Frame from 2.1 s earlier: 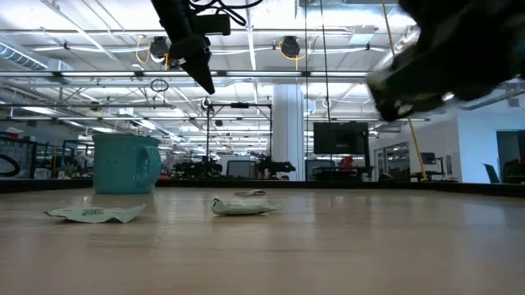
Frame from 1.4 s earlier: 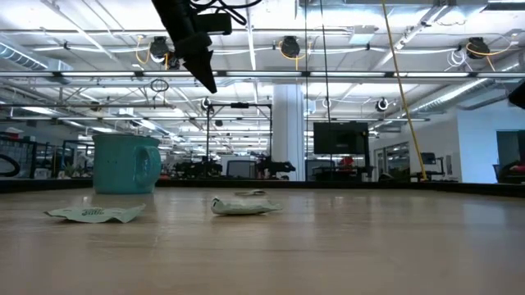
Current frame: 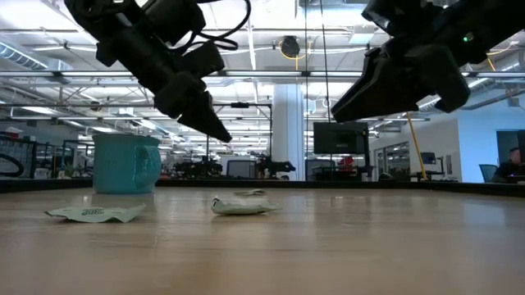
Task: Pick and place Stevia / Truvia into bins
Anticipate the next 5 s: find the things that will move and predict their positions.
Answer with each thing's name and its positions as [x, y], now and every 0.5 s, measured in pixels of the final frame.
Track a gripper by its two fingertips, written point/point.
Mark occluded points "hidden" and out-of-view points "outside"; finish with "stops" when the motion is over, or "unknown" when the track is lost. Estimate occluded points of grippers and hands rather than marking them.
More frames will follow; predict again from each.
small pale sweetener packet: [250, 193] [250, 193] [250, 193] [251, 193] [253, 189] [255, 190] [255, 193] [255, 193] [261, 190] [269, 189] [279, 195]
robot's left gripper: [232, 139]/[232, 140] [246, 176]/[247, 184] [244, 188]/[247, 196] [238, 196]/[239, 197] [246, 187]/[246, 187] [263, 153]/[263, 153] [237, 172]/[239, 178] [247, 183]/[251, 190] [249, 190]/[249, 190] [266, 176]/[266, 176] [277, 111]/[277, 111]
robot's right gripper: [336, 126]/[334, 121] [322, 132]/[322, 125] [318, 140]/[317, 135] [318, 140]/[317, 135] [318, 140]/[317, 135] [320, 140]/[318, 135] [319, 139]/[318, 136] [319, 139]/[317, 136] [319, 139]/[317, 136] [320, 140]/[318, 136] [333, 119]/[331, 117]

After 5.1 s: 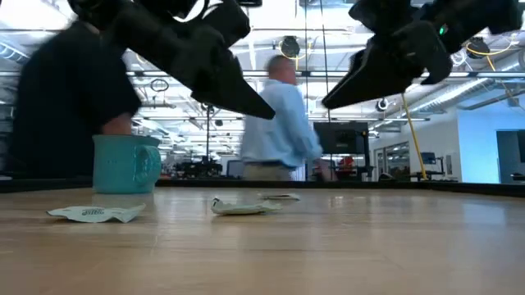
small pale sweetener packet: [281, 197] [281, 197] [278, 192] [275, 187] [273, 184] hidden hidden hidden hidden hidden hidden
robot's left gripper: [276, 115]/[276, 115] [269, 71]/[270, 69] [259, 81]/[260, 80] [258, 83]/[259, 82] [257, 84]/[258, 84] [257, 85]/[257, 84] [257, 85]/[258, 83] [257, 85]/[258, 83] [257, 84]/[259, 82] [256, 86]/[257, 85] [254, 88]/[254, 89]
robot's right gripper: [326, 117]/[323, 115] [291, 187]/[289, 183] [286, 209]/[286, 206] [286, 208]/[286, 206] [282, 166]/[282, 167] outside outside outside [455, 28]/[415, 44] [286, 108]/[282, 122] [271, 177]/[271, 185]

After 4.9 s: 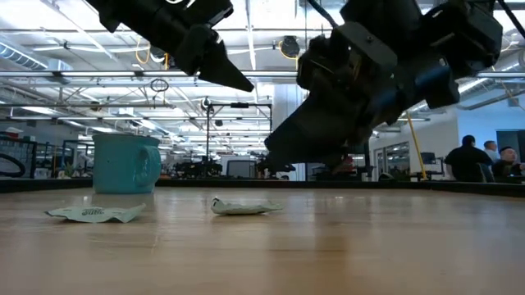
crumpled green sweetener packet: [245, 207] [245, 207] [247, 207] [254, 184] hidden hidden hidden hidden hidden hidden hidden
robot's left gripper: [254, 89]/[254, 89] [254, 88]/[254, 89] [254, 88]/[254, 89] [254, 88]/[254, 89] [254, 89]/[254, 90] [254, 88]/[254, 89] [253, 90]/[253, 91] [252, 92]/[252, 92] [212, 131]/[210, 129] [154, 153]/[142, 151] [157, 192]/[136, 190]
robot's right gripper: [271, 156]/[271, 168] [266, 206]/[267, 212] [276, 215]/[275, 218] [277, 216]/[277, 216] outside outside outside outside [437, 114]/[424, 118] [311, 72]/[308, 77] [299, 85]/[298, 89]

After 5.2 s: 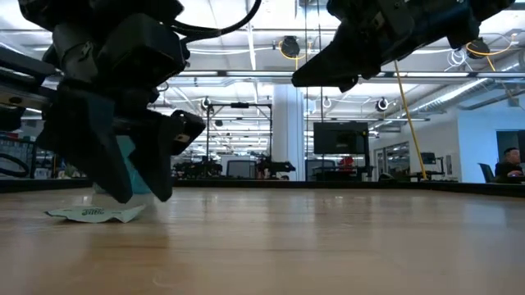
printed green Stevia packet: [96, 214] [123, 204] [150, 194] [207, 173] [258, 147] [253, 142] [252, 127] [261, 95] [271, 63] hidden hidden
robot's left gripper: [173, 201]/[136, 203] [156, 235]/[125, 239] [180, 190]/[177, 190] [224, 167]/[223, 167] [274, 124]/[274, 124] [272, 129]/[272, 129] [273, 126]/[273, 126] [273, 126]/[272, 126] [293, 72]/[293, 72] outside outside
robot's right gripper: [297, 86]/[296, 89] [297, 86]/[296, 89] [298, 89]/[297, 92] [296, 97]/[295, 101] [271, 158]/[273, 164] [264, 144]/[266, 150] [260, 131]/[261, 138] [258, 127]/[259, 135] [280, 75]/[278, 84] outside outside

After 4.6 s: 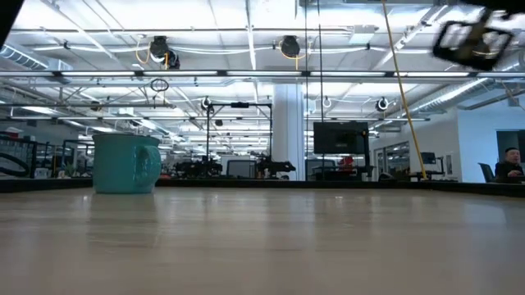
robot's left gripper: outside outside outside outside outside outside [157, 3]/outside [157, 47]/[160, 41] [143, 54]/[141, 45] [135, 61]/[125, 53] [123, 44]/[108, 33]
robot's right gripper: outside outside outside outside outside outside/[503, 7] [450, 71]/[442, 75] [432, 87]/[426, 90] stops

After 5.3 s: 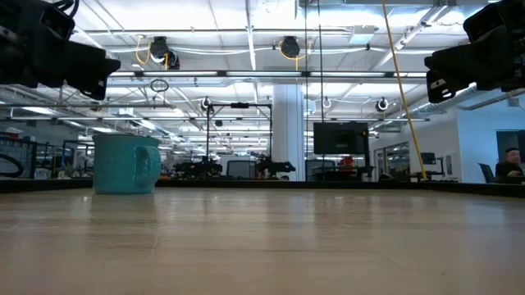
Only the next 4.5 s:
robot's left gripper: [119, 64]/[104, 54] [129, 76]/[118, 69] stops

